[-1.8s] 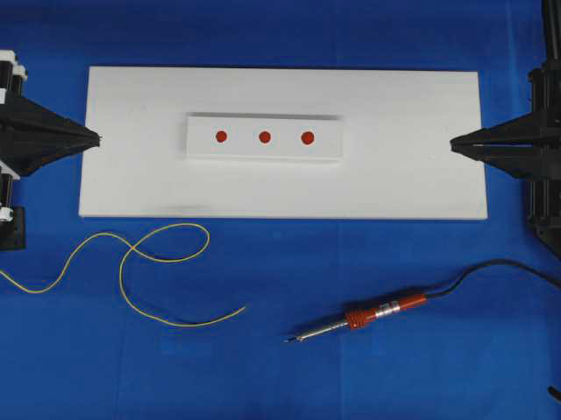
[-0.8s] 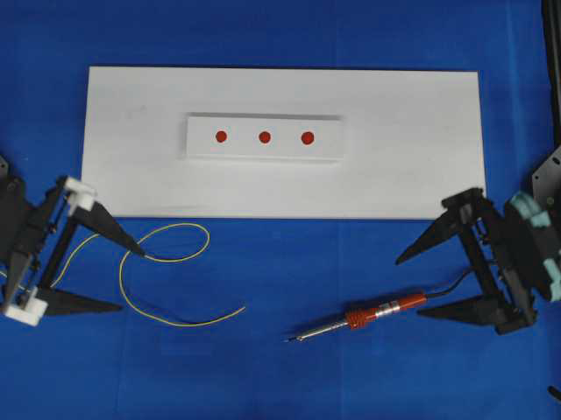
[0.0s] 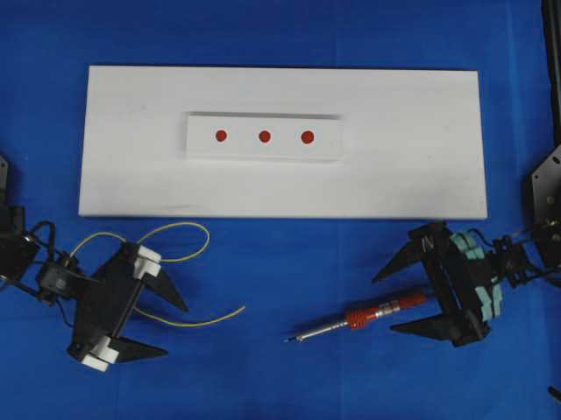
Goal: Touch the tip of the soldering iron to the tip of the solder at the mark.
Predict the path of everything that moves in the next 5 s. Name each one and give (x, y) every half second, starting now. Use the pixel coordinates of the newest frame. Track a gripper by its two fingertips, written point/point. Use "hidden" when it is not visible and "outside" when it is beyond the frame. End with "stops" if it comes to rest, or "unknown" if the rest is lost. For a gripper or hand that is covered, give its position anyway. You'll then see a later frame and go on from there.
yellow solder wire: (130, 269) (130, 269) (131, 267) (123, 254) (113, 232) (105, 198) (105, 192) (111, 193) stops
red-handled soldering iron: (368, 315) (368, 315) (367, 306) (378, 271) (384, 222) (370, 149) (356, 123) (353, 123) (348, 124) (330, 127) (306, 132)
robot's left gripper: (184, 311)/(160, 360) (185, 323)/(179, 337) (192, 318)/(190, 322) (170, 312)/(168, 317) (151, 233)/(151, 239) (146, 143)/(147, 148) (154, 134)/(155, 139) (180, 145)/(181, 149) (187, 154)/(188, 158) (185, 158)/(186, 163) (185, 158)/(186, 163)
robot's right gripper: (398, 332)/(380, 277) (380, 325)/(371, 295) (379, 311)/(377, 304) (392, 301)/(390, 293) (390, 230)/(389, 222) (374, 144)/(375, 136) (358, 132)/(359, 124) (356, 132)/(357, 125) (355, 133)/(356, 126) (337, 134)/(338, 127) (306, 140)/(307, 133)

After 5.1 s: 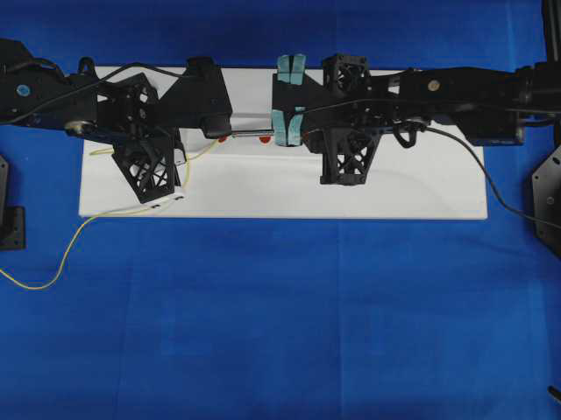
yellow solder wire: (115, 195) (115, 195) (115, 195) (116, 195) (116, 195) (116, 195) (115, 195) (114, 195) (110, 194) (97, 193) (95, 193)
red-handled soldering iron: (302, 133) (298, 134) (298, 134) (298, 135) (297, 135) (296, 135) (295, 136) (295, 136) (295, 136) (299, 133) (318, 119)
robot's left gripper: (185, 159)/(186, 163) (183, 159)/(184, 163) (182, 159)/(184, 164) (184, 159)/(185, 163) (182, 160)/(183, 165) (182, 160)/(183, 165) (182, 160)/(183, 165) (182, 160)/(183, 165) (173, 157)/(174, 162) (131, 155)/(132, 160) (126, 155)/(127, 160)
robot's right gripper: (304, 140)/(305, 133) (303, 140)/(304, 133) (304, 140)/(305, 133) (304, 141)/(305, 133) (302, 140)/(303, 133) (302, 141)/(303, 134) (303, 142)/(304, 135) (303, 141)/(304, 134) (304, 141)/(304, 134) (304, 141)/(304, 134) (329, 126)/(330, 118)

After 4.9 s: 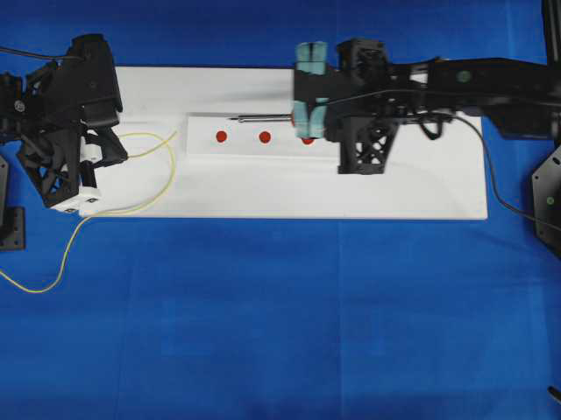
yellow solder wire: (95, 193) (97, 193) (124, 194) (128, 194) stops
red-handled soldering iron: (314, 119) (338, 118) (341, 117) (345, 119) (346, 120) (347, 124) (345, 132) (343, 136) stops
robot's left gripper: (126, 155)/(127, 160) (134, 155)/(135, 160) (217, 158)/(219, 163) (229, 154)/(230, 159) (228, 156)/(229, 161) stops
robot's right gripper: (319, 125)/(320, 118) (344, 127)/(345, 120) (347, 126)/(348, 118) (352, 127)/(353, 120) (354, 129)/(355, 121) (355, 132)/(356, 124) (353, 140)/(354, 133) (352, 143)/(353, 136) stops

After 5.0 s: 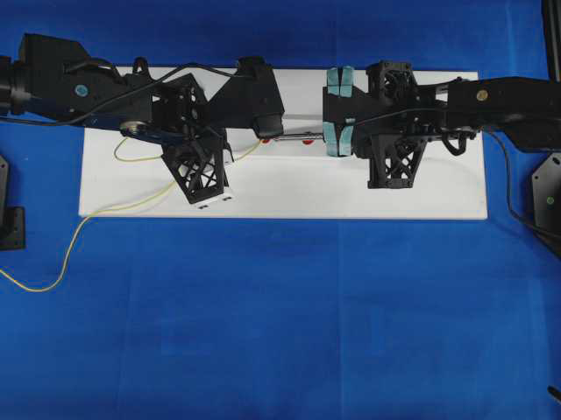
yellow solder wire: (129, 195) (129, 195) (124, 194) (113, 193) (107, 192) (104, 192) (113, 192) (134, 191) (144, 188) stops
red-handled soldering iron: (340, 136) (340, 136) (340, 136) (340, 136) (345, 131) (379, 124) (403, 123) (409, 124) (411, 125) (410, 126) (401, 127)
robot's left gripper: (230, 159)/(231, 164) (230, 159)/(231, 164) (230, 158)/(231, 163) (197, 152)/(198, 157) (162, 152)/(163, 157) (158, 152)/(159, 157) (174, 151)/(175, 156) (257, 155)/(258, 160) (284, 149)/(285, 154) (279, 158)/(280, 163) (276, 160)/(277, 165)
robot's right gripper: (350, 144)/(351, 136) (350, 144)/(351, 137) (350, 144)/(351, 136) (350, 144)/(351, 137) (350, 143)/(351, 136) (386, 132)/(387, 124) (403, 131)/(404, 124) (416, 134)/(417, 127) (417, 134)/(418, 127) (417, 134)/(418, 127) (413, 137)/(414, 129)

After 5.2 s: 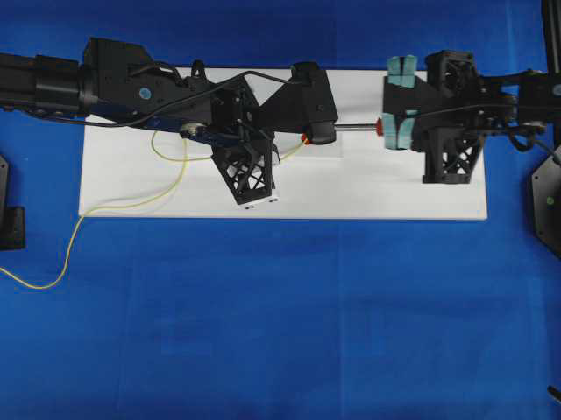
yellow solder wire: (144, 191) (144, 191) (144, 191) (144, 191) (144, 191) (144, 191) (144, 191) (142, 190) (134, 189) (117, 190) (110, 194)
red-handled soldering iron: (395, 128) (385, 136) (382, 136) (382, 136) (382, 136) (382, 136) (382, 136) (382, 136) (382, 135) (381, 135) (391, 144)
robot's left gripper: (275, 160)/(276, 165) (275, 161)/(276, 165) (274, 161)/(276, 165) (275, 160)/(276, 165) (274, 160)/(275, 165) (273, 161)/(274, 166) (273, 161)/(274, 166) (273, 161)/(274, 166) (258, 152)/(259, 157) (191, 148)/(192, 153) (169, 147)/(170, 152)
robot's right gripper: (402, 135)/(403, 128) (396, 143)/(397, 136) (397, 144)/(398, 137) (398, 144)/(398, 136) (397, 143)/(398, 136) (397, 143)/(398, 136) (397, 143)/(398, 136) (397, 143)/(398, 136) (395, 143)/(396, 136) (393, 143)/(394, 135) (394, 136)/(395, 129)

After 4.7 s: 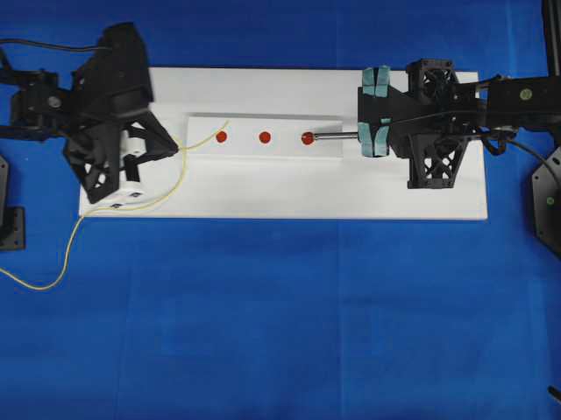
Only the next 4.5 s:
yellow solder wire: (111, 190) (109, 197) (106, 203) (103, 210) (110, 228) (116, 246) (123, 264) stops
red-handled soldering iron: (380, 135) (397, 149) (413, 163) (429, 178) (412, 218) (394, 258) (376, 298) stops
robot's left gripper: (178, 148)/(178, 153) (163, 147)/(164, 152) (147, 150)/(147, 155) (138, 207)/(137, 212) (151, 316)/(150, 321) (166, 318)/(165, 323) (176, 303)/(168, 349) (168, 270)/(153, 324) (110, 146)/(100, 207) (56, 111)/(54, 169)
robot's right gripper: (392, 143)/(393, 135) (413, 132)/(414, 125) (445, 132)/(447, 125) (432, 187)/(433, 179) (411, 287)/(409, 279) (385, 302)/(384, 295) (385, 324)/(379, 285) (399, 299)/(385, 238) (442, 165)/(448, 95) (465, 161)/(474, 97)

